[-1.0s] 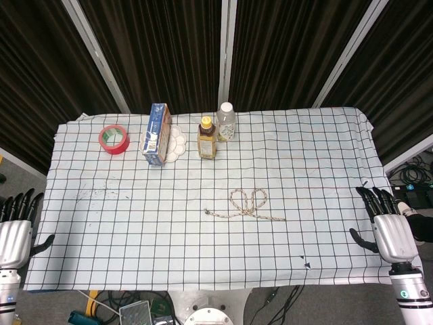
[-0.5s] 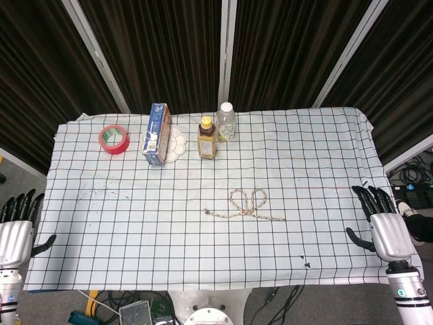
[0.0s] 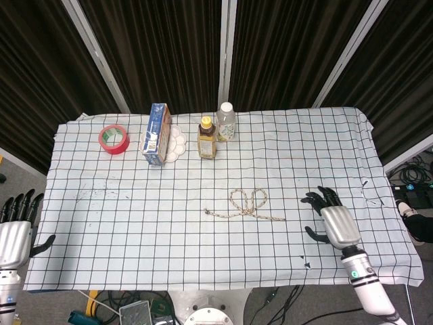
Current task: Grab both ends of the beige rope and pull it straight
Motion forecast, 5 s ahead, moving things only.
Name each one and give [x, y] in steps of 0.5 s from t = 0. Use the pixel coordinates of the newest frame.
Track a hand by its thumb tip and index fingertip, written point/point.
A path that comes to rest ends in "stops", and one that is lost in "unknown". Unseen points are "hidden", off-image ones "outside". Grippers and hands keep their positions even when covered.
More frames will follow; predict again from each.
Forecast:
left robot hand: [55, 235]/[43, 194] [53, 236]/[42, 195] [54, 236]/[43, 194] [53, 236]/[41, 195] [57, 234]/[48, 192] [93, 223]/[92, 190] [150, 214]/[157, 194] [185, 218]/[194, 201] [207, 217]/[213, 204] [214, 216]/[217, 208] [216, 217]/[218, 212]
right robot hand: [306, 227]/[301, 200] [280, 223]/[276, 211] [275, 221]/[273, 215] [275, 220]/[273, 216] [275, 219]/[273, 215] [275, 215]/[273, 212] [275, 210]/[273, 206] [273, 207]/[271, 205] stops

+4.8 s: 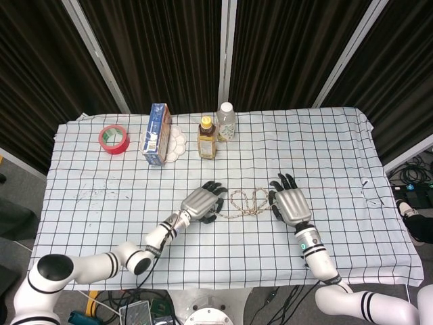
beige rope: [247, 203] [247, 203] [247, 203] [247, 203] [248, 203] [245, 202] [237, 201] [226, 200] [222, 205] [221, 208] [222, 209]
left robot hand: [216, 217]/[218, 212] [217, 216]/[218, 212] [217, 216]/[219, 213] [217, 216]/[218, 212] [215, 212]/[215, 209] [201, 207]/[202, 204] [171, 204]/[171, 201] [138, 203]/[138, 200] [123, 206]/[122, 202] [120, 208]/[119, 205] [120, 208]/[121, 204]
right robot hand: [273, 207]/[271, 204] [273, 206]/[271, 204] [274, 206]/[272, 204] [275, 206]/[273, 204] [277, 205]/[275, 202] [282, 202]/[279, 200] [293, 199]/[291, 196] [307, 197]/[305, 194] [320, 198]/[318, 196] [324, 202]/[322, 199] [320, 209]/[317, 200]

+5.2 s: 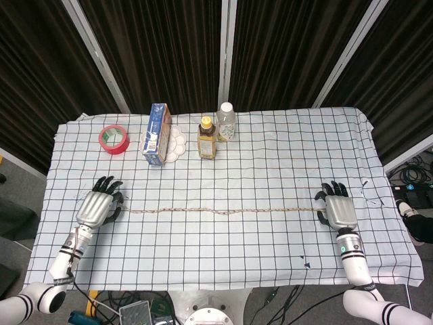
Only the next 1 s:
left robot hand: [120, 208]/[122, 202] [116, 210]/[118, 179] [59, 213]/[50, 181]
right robot hand: [319, 212]/[315, 199] [320, 216]/[322, 179] [357, 209]/[361, 177]

